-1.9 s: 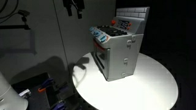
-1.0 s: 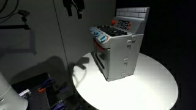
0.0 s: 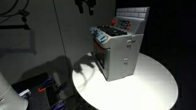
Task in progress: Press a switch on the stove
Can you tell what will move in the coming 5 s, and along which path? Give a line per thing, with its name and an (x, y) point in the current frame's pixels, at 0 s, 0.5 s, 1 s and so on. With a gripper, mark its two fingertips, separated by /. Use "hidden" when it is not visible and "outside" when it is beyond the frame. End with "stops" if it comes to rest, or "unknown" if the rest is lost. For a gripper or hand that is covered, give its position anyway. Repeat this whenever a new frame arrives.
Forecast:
gripper: (91, 15)/(82, 14) (102, 16)/(93, 15) (108, 18)/(100, 17) (108, 19)/(100, 18) (111, 17)/(103, 16) (118, 15)/(110, 15) (124, 18)/(117, 17) (128, 20)/(122, 19) (128, 21)/(122, 20) (130, 23)/(123, 21) (132, 23)/(125, 21)

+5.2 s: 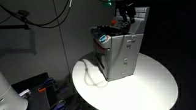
gripper: (133, 23)/(126, 21) (134, 25)/(127, 23) (133, 25)/(127, 23) (134, 26)/(128, 24) (134, 26)/(127, 24) (134, 27)/(128, 25) stops

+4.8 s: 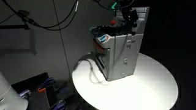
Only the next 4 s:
gripper: (135, 27)/(129, 25) (136, 27)/(129, 25) (136, 27)/(130, 25) (136, 27)/(130, 25) (132, 28)/(126, 25) (126, 25)/(120, 22) (116, 19)/(110, 18) (111, 12)/(105, 11) (108, 10)/(102, 9)

